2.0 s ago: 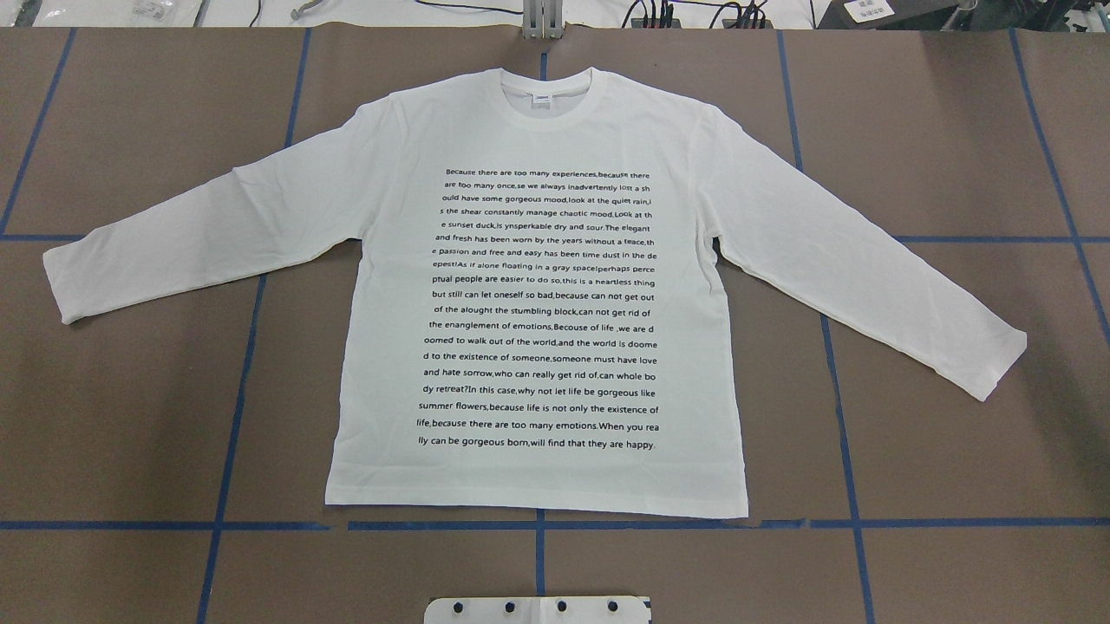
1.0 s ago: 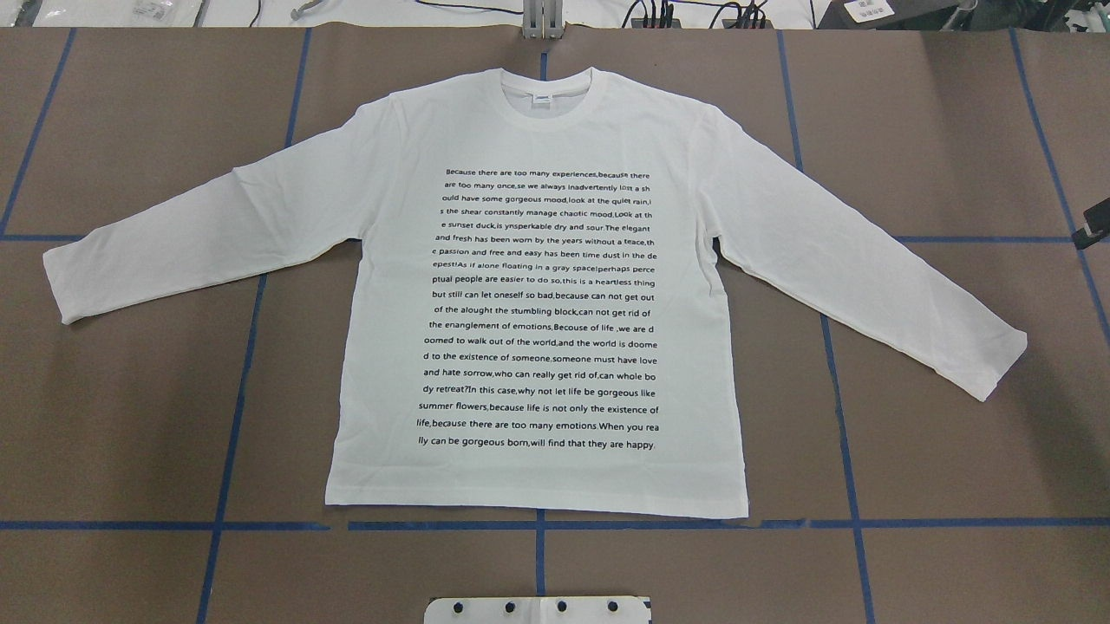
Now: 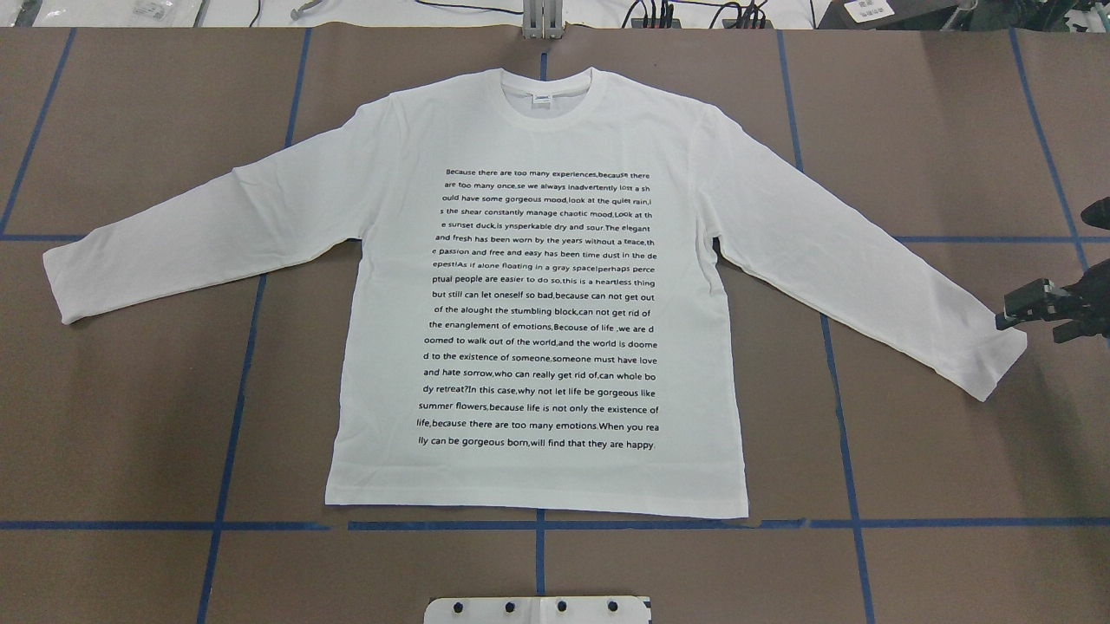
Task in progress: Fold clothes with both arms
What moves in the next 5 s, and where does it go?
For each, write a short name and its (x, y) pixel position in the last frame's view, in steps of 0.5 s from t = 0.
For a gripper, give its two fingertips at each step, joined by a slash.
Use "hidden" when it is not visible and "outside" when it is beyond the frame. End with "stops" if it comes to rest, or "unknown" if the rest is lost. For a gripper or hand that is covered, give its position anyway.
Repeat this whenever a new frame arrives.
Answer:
white long-sleeved printed shirt: (538, 291) (538, 291) (538, 291) (538, 291) (537, 291) (531, 290) (515, 288) (505, 289) (495, 289) stops
robot's right gripper: (999, 323)/(1053, 335) (999, 333)/(1053, 347) (998, 336)/(1047, 350) (998, 335)/(1025, 344) (1002, 338)/(1002, 338) (951, 296)/(952, 297) (770, 215)/(770, 215) (522, 121)/(523, 121) (401, 135)/(401, 136) (370, 161)/(371, 161) (349, 149)/(367, 167)

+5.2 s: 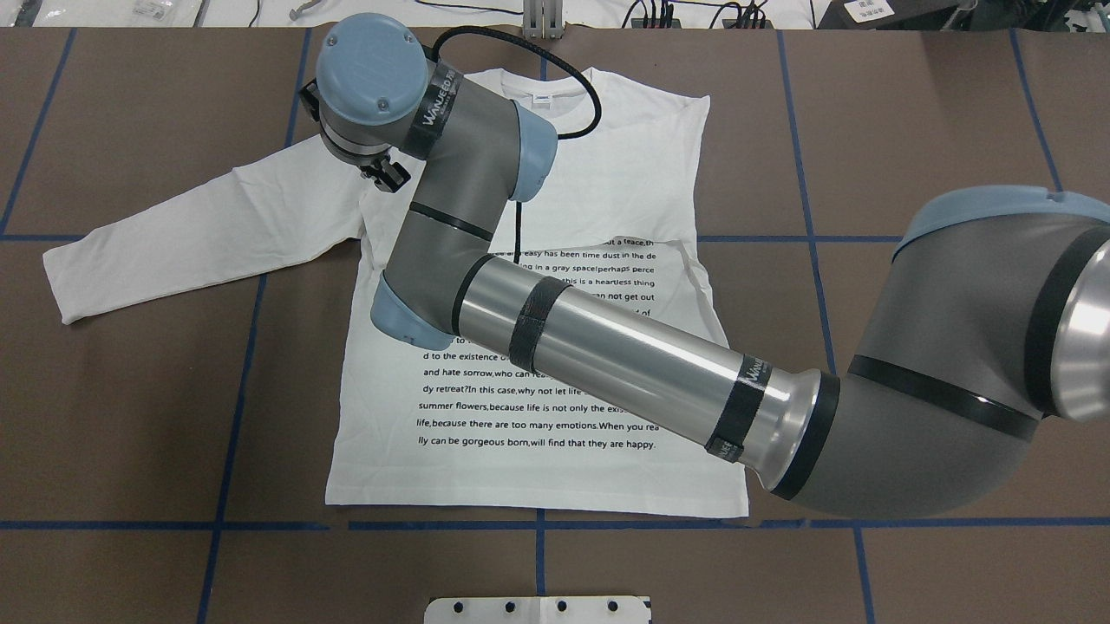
robot's left gripper: outside outside/(6, 236) outside/(42, 250) (31, 259)/(69, 263) (28, 262)/(65, 266) (33, 263)/(58, 266) (39, 264)/(54, 266) (52, 262)/(52, 262) (54, 246)/(57, 246) (27, 236)/(66, 243) (34, 253)/(68, 258)
robot's right gripper: (337, 138)/(367, 170) (335, 96)/(387, 154) (393, 104)/(442, 161) (402, 108)/(451, 164) (405, 110)/(453, 166) stops

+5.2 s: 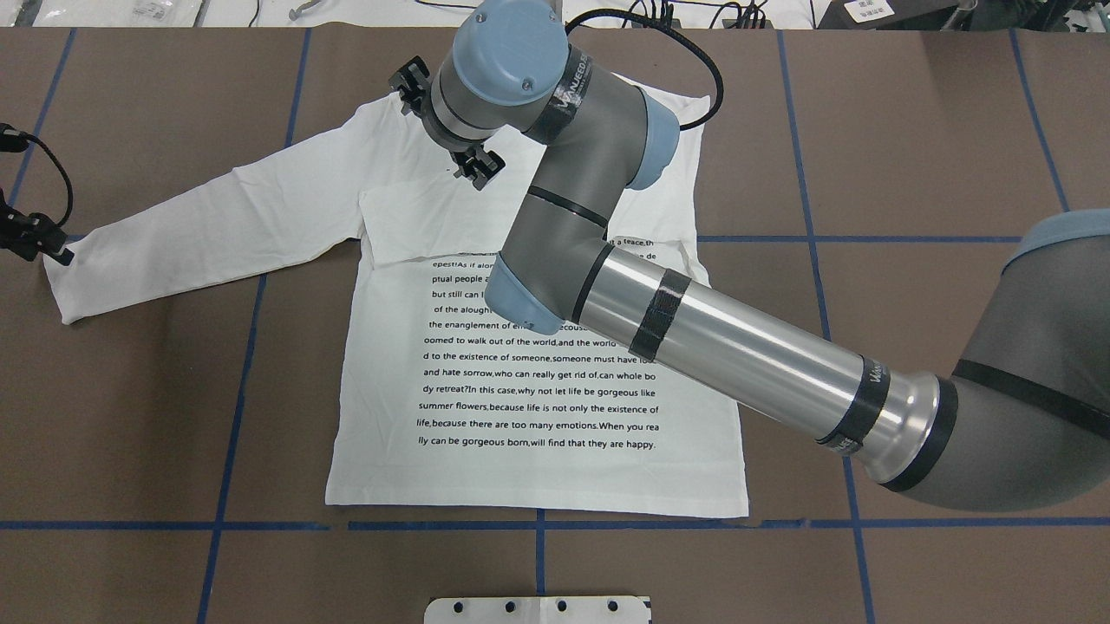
white long-sleeved printed shirt: (494, 289) (494, 289) (494, 289) (496, 289) (505, 290) (518, 293) (529, 298) (539, 303) stops
robot's left gripper: (36, 257)/(69, 261) (35, 261)/(68, 265) (43, 264)/(62, 266) (79, 260)/(80, 260) (140, 221)/(141, 221) (310, 190)/(311, 190) (538, 166)/(539, 165) (670, 231)/(671, 230) (692, 257)/(695, 256) (636, 261)/(690, 235) (470, 266)/(522, 256)
robot's right gripper: (412, 113)/(459, 169) (412, 113)/(460, 170) (412, 113)/(459, 169) (419, 115)/(466, 172) (535, 109)/(581, 165) (695, 111)/(744, 156) (805, 142)/(857, 179) (834, 138)/(887, 177) (844, 137)/(896, 177) (811, 156)/(863, 196) (730, 311)/(785, 350)

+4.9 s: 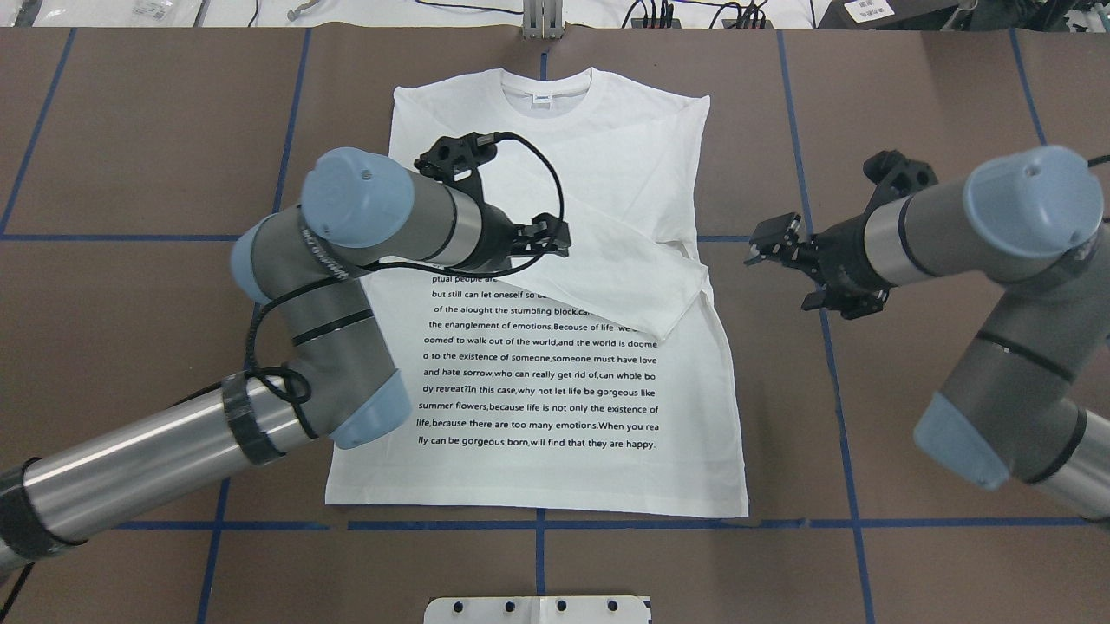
robot's left gripper: (513, 265)/(566, 250) (381, 281)/(436, 277) (347, 294)/(407, 289) (344, 296)/(403, 290) (343, 296)/(402, 290) (343, 296)/(402, 291) (317, 328)/(373, 317) (289, 403)/(348, 381) (311, 473)/(369, 450) (318, 490)/(366, 473) (328, 499)/(354, 490)
robot's right gripper: (748, 263)/(802, 302) (702, 424)/(761, 463) (703, 489)/(761, 529) (711, 495)/(761, 531) (721, 502)/(754, 525) (732, 510)/(742, 517) (739, 511)/(740, 512) stops

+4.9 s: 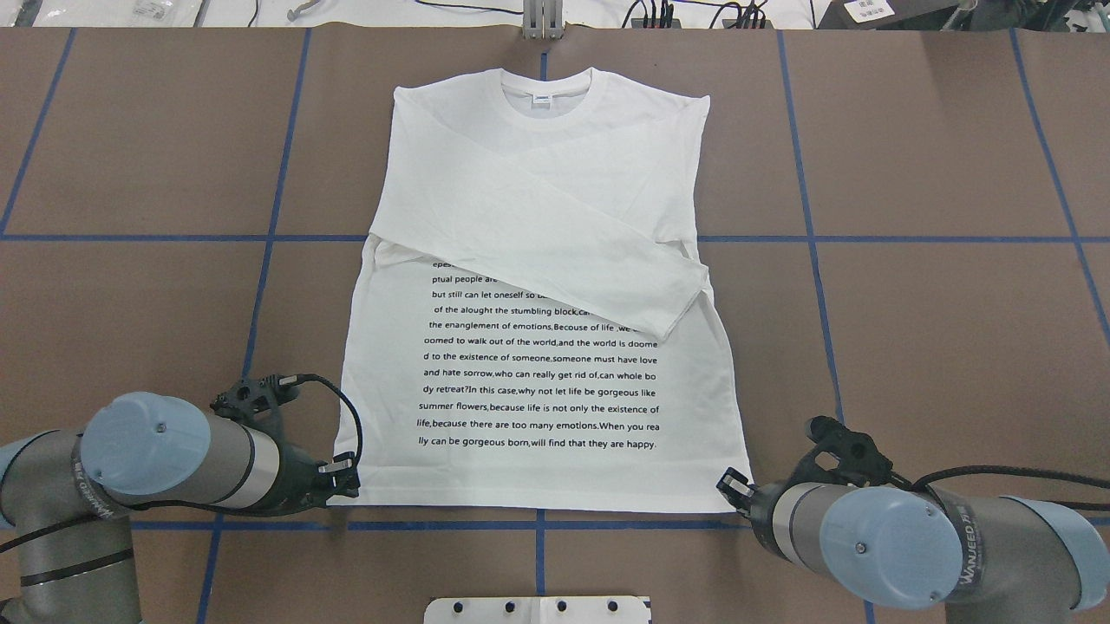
white long-sleeved printed shirt: (539, 303) (541, 303) (545, 328) (548, 367) (546, 356) (548, 292) (544, 262) (541, 242) (536, 232) stops
robot's left gripper: (323, 498)/(360, 485) (339, 500)/(341, 499) (345, 534)/(347, 533) (352, 587)/(354, 586) (356, 535)/(358, 534) (353, 360)/(355, 360) (361, 236)/(363, 235) (367, 156)/(369, 156) (369, 147)/(373, 145) (360, 144)/(387, 135) (357, 134)/(388, 123)
robot's right gripper: (744, 506)/(745, 506) (744, 503)/(745, 504) (764, 530)/(765, 530) (780, 572)/(781, 573) (779, 514)/(780, 515) (768, 361)/(769, 362) (746, 225)/(746, 226) (725, 161)/(726, 161) (716, 150)/(717, 151) (693, 134)/(716, 146) (700, 166)/(732, 190)

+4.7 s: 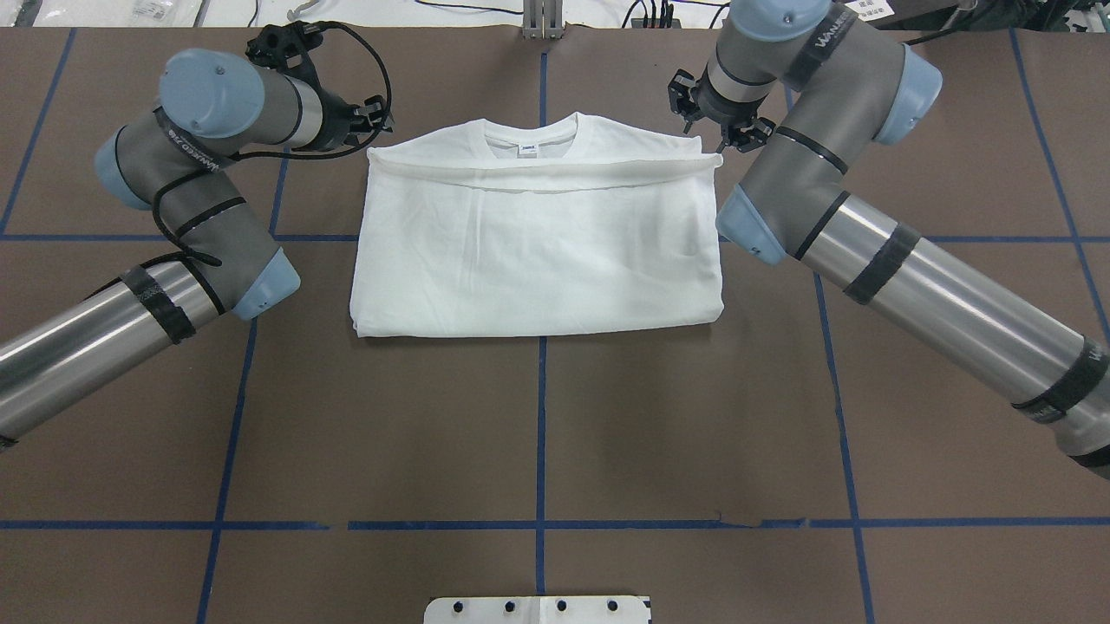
white long-sleeved printed shirt: (536, 232) (536, 232) (536, 232) (536, 232) (537, 233) (558, 254) (615, 340) (632, 374) (640, 395) stops
robot's left gripper: (358, 139)/(389, 128) (356, 133)/(387, 122) (353, 134)/(385, 123) (351, 135)/(383, 124) (344, 139)/(377, 128) (349, 139)/(382, 128) (371, 207)/(402, 187) (399, 345)/(438, 315) (419, 429)/(464, 400) (423, 424)/(462, 399) (423, 412)/(457, 391)
robot's right gripper: (690, 132)/(720, 150) (715, 219)/(748, 248) (708, 274)/(743, 310) (696, 292)/(727, 326) (700, 314)/(708, 322) (718, 358)/(719, 359) (751, 549)/(755, 552) (729, 544)/(783, 588) (735, 330)/(796, 383) (738, 273)/(797, 322) (737, 270)/(795, 319)

